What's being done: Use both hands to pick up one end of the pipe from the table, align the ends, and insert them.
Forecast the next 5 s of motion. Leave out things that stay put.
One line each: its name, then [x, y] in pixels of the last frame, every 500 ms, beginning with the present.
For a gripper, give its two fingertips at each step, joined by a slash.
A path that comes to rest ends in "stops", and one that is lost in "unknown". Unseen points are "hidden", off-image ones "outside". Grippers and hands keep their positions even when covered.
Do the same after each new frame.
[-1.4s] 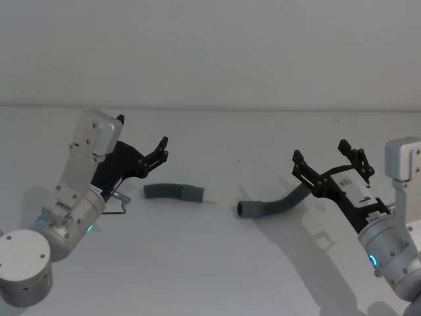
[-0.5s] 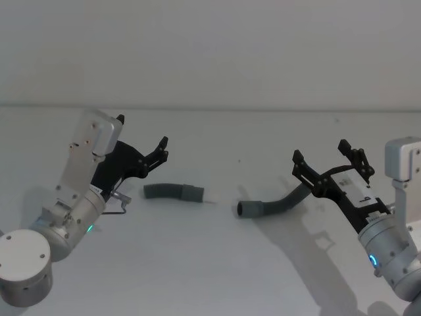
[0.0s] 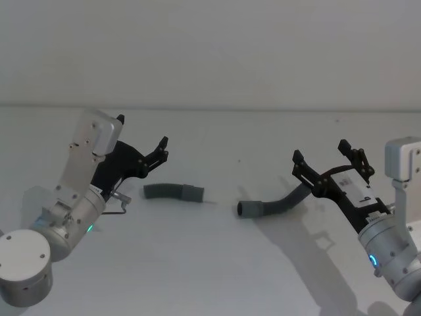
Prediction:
robot's left gripper: [123, 116]/[165, 139] [123, 116]/[165, 139] [133, 112]/[173, 136] [162, 107]/[196, 136] [185, 110]/[211, 145] [189, 119]/[204, 158] [180, 128]/[189, 168] [176, 130]/[183, 171] stops
robot's right gripper: [297, 154]/[341, 143] [297, 154]/[341, 143] [293, 155]/[336, 140] [280, 167]/[317, 143] [270, 191]/[296, 157] [278, 206]/[293, 169] [279, 203]/[291, 165] [278, 203]/[288, 165] [276, 214]/[281, 175] [272, 210]/[274, 170] [265, 212]/[265, 173]

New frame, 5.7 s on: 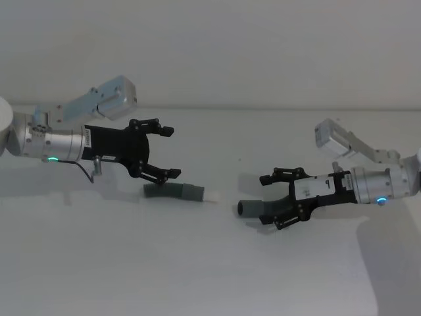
robot's left gripper: [175, 131]/[180, 172] [175, 131]/[180, 172] [175, 131]/[180, 172] [175, 131]/[180, 172] [175, 131]/[180, 172] [175, 131]/[180, 172] [175, 131]/[180, 172] [174, 140]/[176, 180] [177, 139]/[179, 179] [189, 135]/[193, 176] [190, 147]/[195, 185]
robot's right gripper: [260, 219]/[260, 181] [263, 220]/[263, 183] [264, 224]/[263, 187] [263, 225]/[261, 188] [261, 222]/[260, 193] [261, 213]/[260, 200] stops

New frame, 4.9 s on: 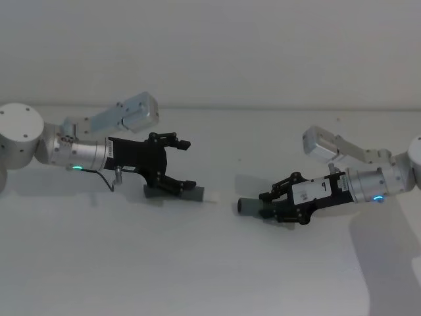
gray hose with white connector: [180, 192] [180, 192] [180, 192] [180, 192] [180, 192] [180, 192] [180, 192] [181, 193] [181, 195] [182, 198] [184, 203]
robot's left gripper: [191, 144]/[195, 184] [190, 153]/[194, 189] [191, 163]/[194, 199] [191, 170]/[193, 206] [191, 173]/[193, 209] [190, 174]/[192, 210] [189, 177]/[191, 212] [187, 181]/[190, 215] [186, 189]/[187, 223] [187, 190]/[187, 222] [187, 197]/[187, 214]

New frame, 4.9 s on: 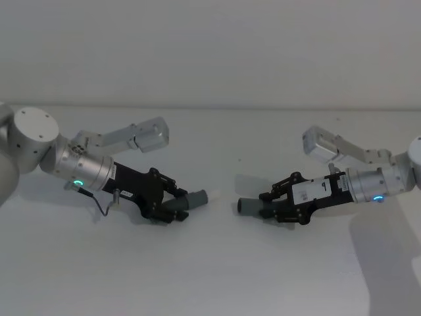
gray hose with white connector: [184, 203] [183, 205] [184, 202] [193, 179] [195, 169] [188, 176] [183, 182] [181, 184] stops
curved gray hose with socket: [275, 206] [275, 206] [276, 206] [280, 193] [288, 169] [294, 161] [297, 163] [290, 171] [276, 183] [268, 189] [263, 190]
robot's left gripper: [187, 195]/[187, 216] [187, 199]/[187, 211] [187, 198]/[187, 210] [197, 173]/[197, 186] [200, 158]/[198, 173] [192, 171]/[188, 186] [188, 175]/[184, 191] stops
robot's right gripper: [261, 213]/[260, 200] [261, 213]/[260, 200] [261, 213]/[261, 200] [264, 203]/[264, 189] [271, 176]/[271, 162] [276, 167]/[277, 152] [281, 172]/[282, 157] [274, 177]/[275, 162] [257, 193]/[258, 177] [250, 197]/[251, 181] [245, 199]/[246, 183]

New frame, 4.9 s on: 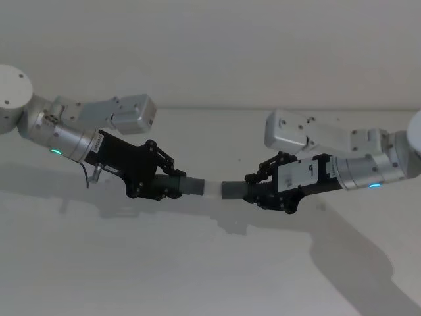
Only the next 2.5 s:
curved gray hose with socket: [264, 190] [260, 194] [257, 201] stops

